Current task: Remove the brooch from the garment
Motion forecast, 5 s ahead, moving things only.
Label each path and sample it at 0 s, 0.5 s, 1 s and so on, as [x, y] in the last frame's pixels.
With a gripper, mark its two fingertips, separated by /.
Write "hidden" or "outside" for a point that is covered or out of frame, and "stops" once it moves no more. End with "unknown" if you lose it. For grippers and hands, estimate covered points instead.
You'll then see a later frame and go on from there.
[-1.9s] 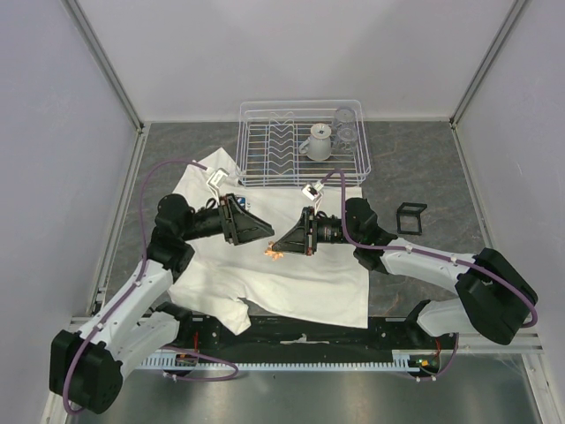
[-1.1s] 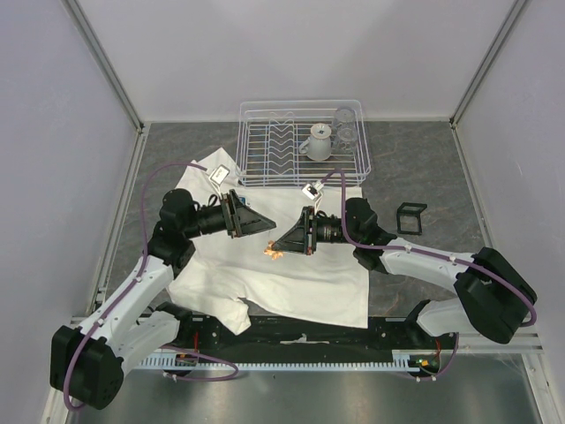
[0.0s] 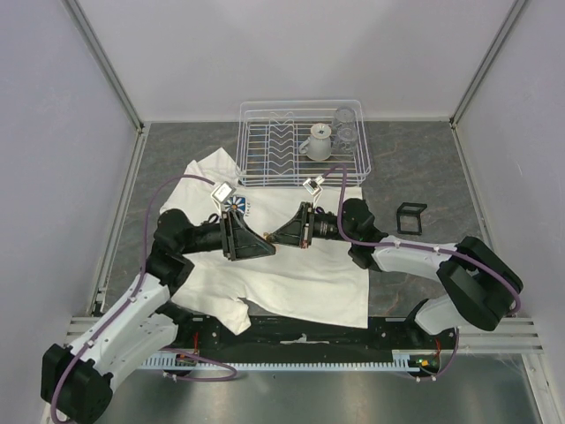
robot's left gripper: [275, 247]/[274, 249] [257, 233]/[264, 236] [264, 242]/[268, 242] [268, 240]/[268, 240] stops
robot's right gripper: [268, 239]/[268, 239] [272, 241]/[272, 241] [273, 240]/[273, 240] [274, 240]/[274, 240] [275, 236]/[279, 230] [271, 245]/[273, 241] [271, 245]/[272, 243] [271, 246]/[272, 243] [272, 249]/[272, 248] [268, 246]/[269, 242] [264, 247]/[269, 238]

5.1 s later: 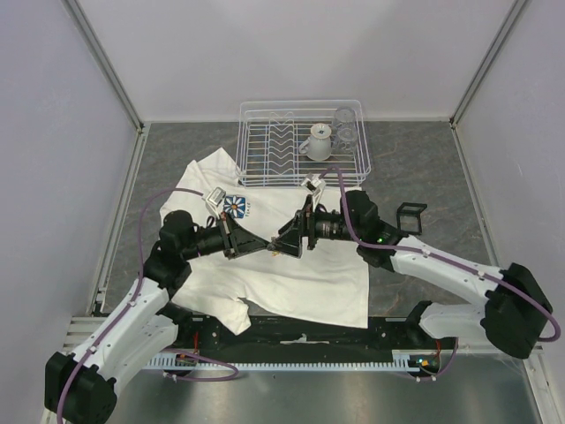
orange brooch: [275, 246] [274, 244] [274, 249] [274, 250] [272, 249] [279, 242] [344, 211] [394, 222] [410, 225] [409, 219] [408, 218]
robot's left gripper: [269, 243]/[269, 243] [266, 241]/[266, 241] [267, 248]/[267, 248] [267, 248]/[267, 248] [267, 247]/[267, 247] [265, 255]/[269, 235] [258, 233]/[266, 223] [266, 234]/[275, 233] [276, 248]/[284, 253] stops
robot's right gripper: [269, 246]/[278, 232] [288, 269]/[295, 246] [275, 264]/[279, 250] [275, 259]/[277, 249] [275, 252]/[276, 250] [275, 249]/[275, 249] [343, 214]/[343, 214] [404, 233]/[404, 233] [410, 226]/[410, 226] [410, 220]/[410, 220] [408, 221]/[408, 221]

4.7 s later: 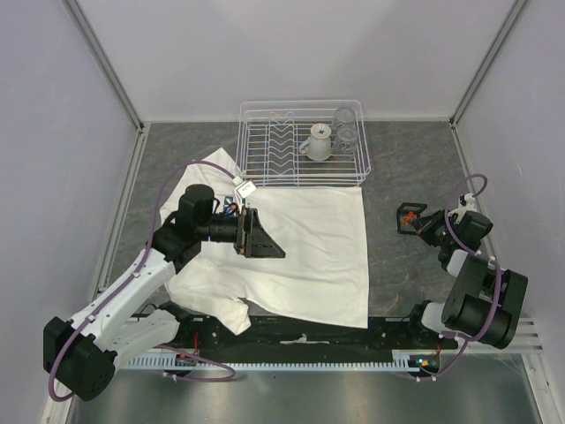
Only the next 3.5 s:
robot's left gripper: [277, 249]/[285, 254] [277, 248]/[285, 254] [277, 249]/[285, 254] [277, 249]/[285, 254] [277, 251]/[284, 256] [278, 252]/[285, 258] [278, 253]/[284, 259] [264, 223]/[275, 232]
robot's right gripper: [410, 221]/[410, 221] [408, 221]/[408, 221] [408, 221]/[408, 221] [408, 221]/[408, 221] [407, 222]/[409, 225] [411, 223]/[415, 227] [410, 203]/[423, 211] [333, 185]/[360, 185]

